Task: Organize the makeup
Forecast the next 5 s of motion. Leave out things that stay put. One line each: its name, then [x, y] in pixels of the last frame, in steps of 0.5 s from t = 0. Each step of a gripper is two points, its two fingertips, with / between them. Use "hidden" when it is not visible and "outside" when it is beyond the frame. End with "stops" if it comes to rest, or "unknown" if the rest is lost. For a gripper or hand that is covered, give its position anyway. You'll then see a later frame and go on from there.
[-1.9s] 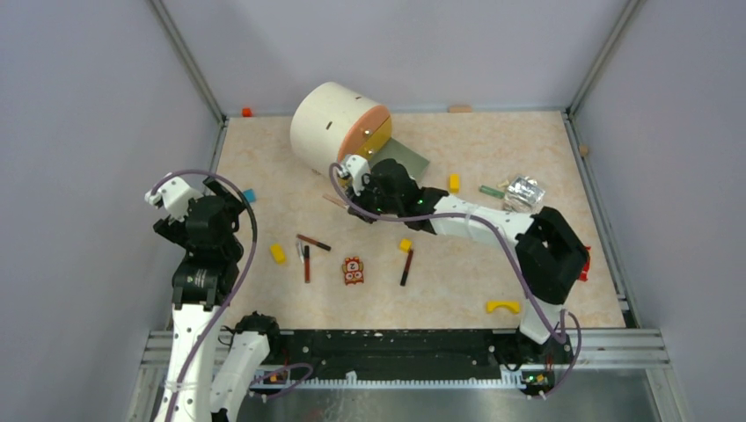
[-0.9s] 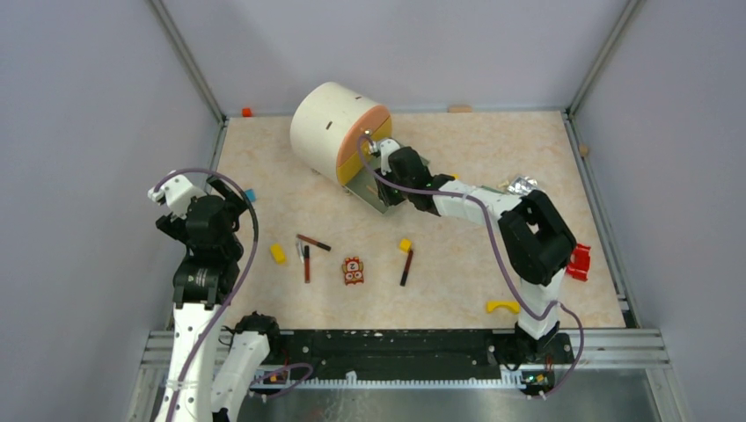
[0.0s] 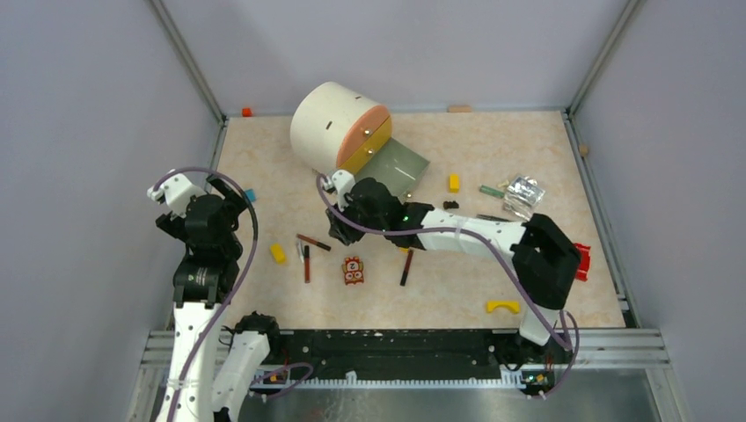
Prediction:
brown lip gloss tube: [314, 242] [314, 242] [320, 235] [328, 226] [336, 217] [362, 207] [385, 196] [374, 189] hidden hidden [392, 183]
robot's left gripper: [192, 217]/[224, 191] [193, 217]/[225, 191] [193, 217]/[225, 191] [194, 216]/[226, 190] [194, 216]/[226, 190] [197, 215]/[229, 191] [215, 210]/[248, 191] stops
robot's right gripper: [331, 231]/[338, 223] [325, 252]/[333, 240] [321, 250]/[329, 236] [322, 243]/[323, 242] [341, 228]/[342, 227] [410, 204]/[411, 204] [392, 202]/[392, 202] [379, 197]/[380, 197] [373, 199]/[384, 190] [356, 195]/[367, 186] [323, 245]/[336, 238]

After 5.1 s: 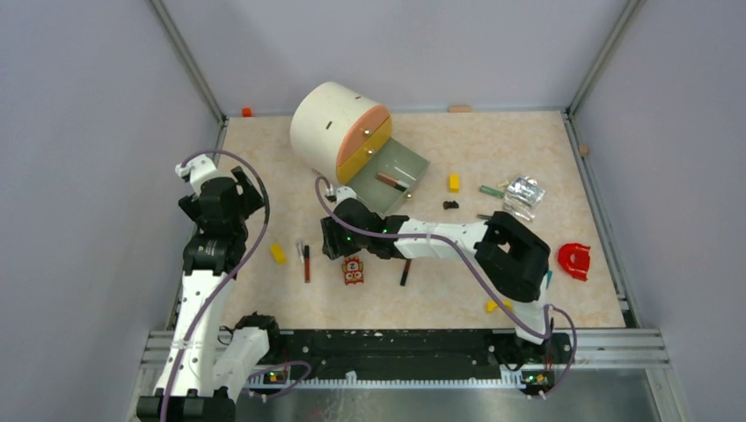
red lip gloss with black cap: [307, 263] [307, 263] [307, 263] hidden [350, 223] hidden hidden [385, 191] hidden [385, 191] [385, 191]
red owl figure: [353, 270] [353, 270] [353, 270] [359, 269] [386, 265] stops
robot's left gripper: [214, 211]/[247, 191] [188, 227]/[217, 199] [178, 237]/[204, 205] [178, 236]/[205, 205] [189, 223]/[221, 197] [194, 219]/[227, 194] [196, 216]/[228, 193] [197, 215]/[230, 192] [196, 216]/[228, 192] [195, 217]/[227, 193] [190, 222]/[221, 195]
robot's right gripper: [324, 250]/[337, 244] [303, 265]/[318, 259] [301, 268]/[315, 261] [320, 260]/[321, 260] [351, 213]/[352, 212] [375, 193]/[376, 192] [368, 191]/[375, 183] [369, 185]/[378, 176] [315, 231]/[326, 216] [300, 260]/[310, 241] [295, 266]/[302, 252]

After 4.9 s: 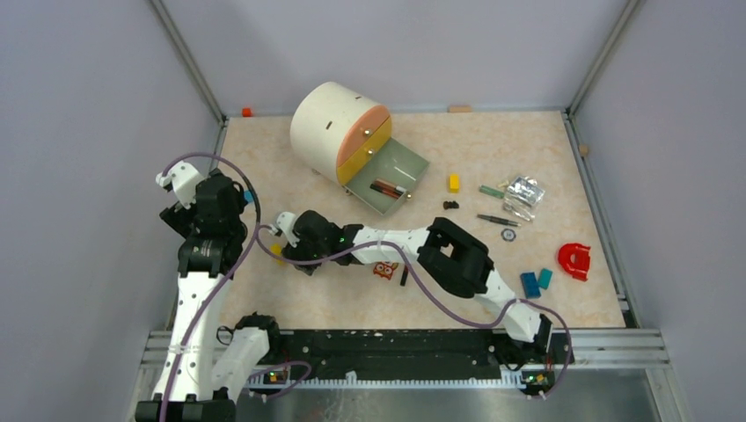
small silver and white tube: hidden hidden hidden [372, 192] hidden [386, 205] stops
robot's left gripper: [190, 222]/[221, 195] [190, 222]/[221, 195] [194, 217]/[226, 193] [203, 213]/[236, 191] [205, 210]/[239, 190] [207, 209]/[241, 189] stops
robot's right gripper: [296, 267]/[304, 252] [298, 254]/[299, 254] [335, 217]/[335, 217] [372, 195]/[373, 194] [377, 197]/[388, 189] [437, 186]/[452, 185] [410, 247]/[424, 247] [408, 259]/[420, 259] [419, 252]/[420, 252] [384, 178]/[384, 177] [364, 182]/[365, 181]

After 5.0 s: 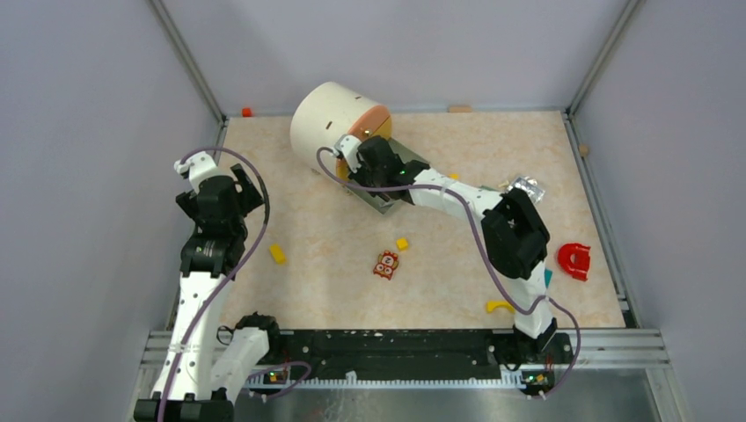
dark grey eyeliner pencil: hidden hidden [498, 220] [498, 220] [498, 220] [498, 220] [498, 217] [499, 209] [448, 173] [403, 153] [395, 169]
robot's right gripper: [364, 182]/[365, 181] [358, 186]/[368, 176] [405, 176]/[418, 170] [482, 204]/[498, 213] [486, 202]/[497, 214] [492, 211]/[499, 222] [494, 218]/[497, 223] [493, 220]/[494, 221] [457, 176]/[458, 176] [401, 159]/[401, 158] [401, 164]/[405, 160]

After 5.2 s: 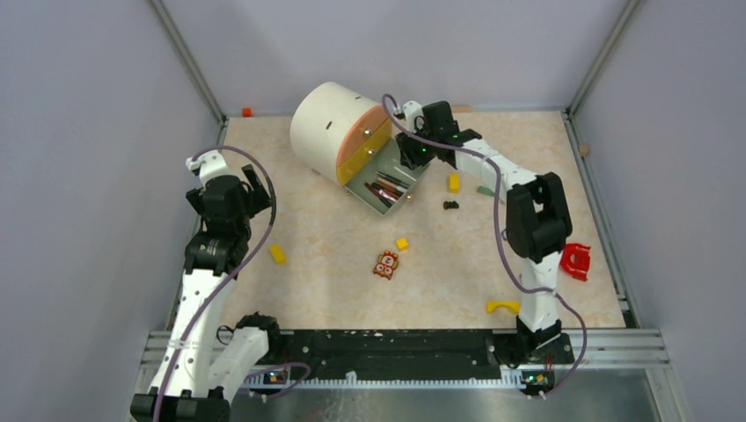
robot's right gripper: [401, 162]/[410, 156] [471, 157]/[486, 161] [489, 202]/[504, 201] [504, 202]/[520, 201] [548, 174]/[575, 189] [520, 160]/[539, 171] [483, 159]/[499, 167] [492, 173]/[507, 182] [489, 179]/[505, 187] [479, 178]/[496, 185] [474, 189]/[494, 194]

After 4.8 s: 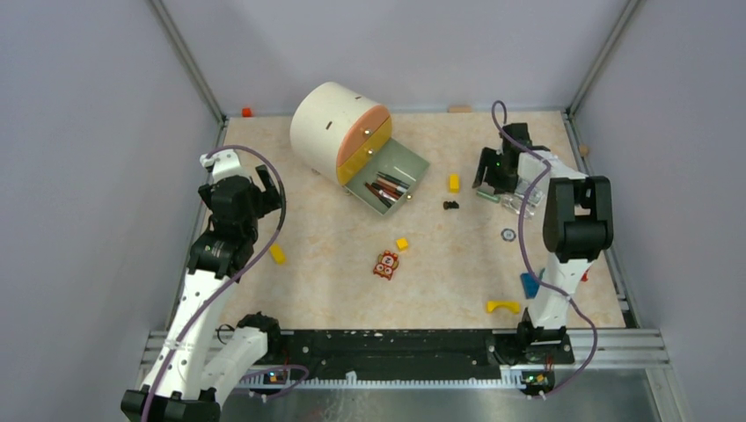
green tube: [487, 196] [480, 214] [474, 234] [469, 256] [464, 281] [461, 310] [459, 323] hidden hidden hidden hidden
robot's right gripper: [475, 186]/[494, 192] [474, 197]/[495, 200] [479, 203]/[494, 203] [449, 211]/[473, 208] [449, 268]/[474, 257] [452, 273]/[476, 260] [445, 265]/[472, 267] [440, 314]/[468, 309] [449, 324]/[474, 318] [453, 316]/[480, 308] [443, 307]/[463, 301]

